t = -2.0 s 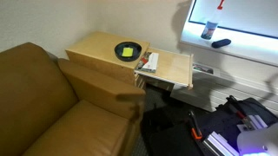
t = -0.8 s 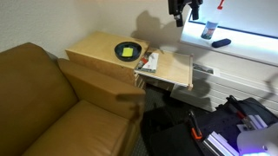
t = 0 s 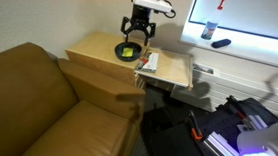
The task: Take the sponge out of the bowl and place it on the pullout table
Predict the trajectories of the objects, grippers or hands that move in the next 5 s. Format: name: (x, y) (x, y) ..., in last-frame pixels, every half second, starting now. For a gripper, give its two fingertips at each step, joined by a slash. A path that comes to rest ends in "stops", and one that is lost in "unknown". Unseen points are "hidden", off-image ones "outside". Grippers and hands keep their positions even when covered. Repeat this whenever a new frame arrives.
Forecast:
gripper: (145, 45)/(128, 43) (132, 38)/(115, 34) (130, 28)/(114, 24) (133, 38)/(119, 37) (132, 52)/(118, 52) (122, 56)/(108, 55) (131, 31)/(118, 29) (138, 19)/(124, 14) (141, 18)/(127, 13) (136, 43)/(123, 39) (138, 44)/(125, 41)

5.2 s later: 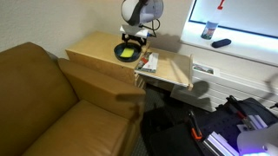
yellow sponge: (127, 53) (127, 53) (127, 53) (126, 53) (126, 53) (126, 51) (126, 47) (126, 43) (138, 47) (158, 54) (177, 61)
gripper: (140, 49)/(127, 46) (139, 51)/(126, 48) (135, 55)/(123, 53) (134, 54)/(122, 52) (133, 55)/(121, 53) (129, 55)/(122, 54) (126, 51)/(124, 51) (126, 44)/(124, 43) (139, 43)/(137, 42) (170, 54)/(168, 53) (181, 62)/(180, 61)

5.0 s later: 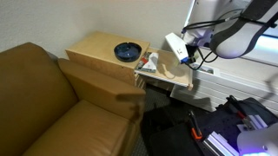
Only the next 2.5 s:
yellow sponge: (177, 61) (176, 46) (169, 51) (165, 61) (166, 62) (167, 62)
gripper: (181, 62)/(180, 61) (184, 47)/(184, 45) (165, 48)/(164, 47) (166, 66)/(164, 64) (170, 63)/(162, 57) (177, 53)/(166, 46)

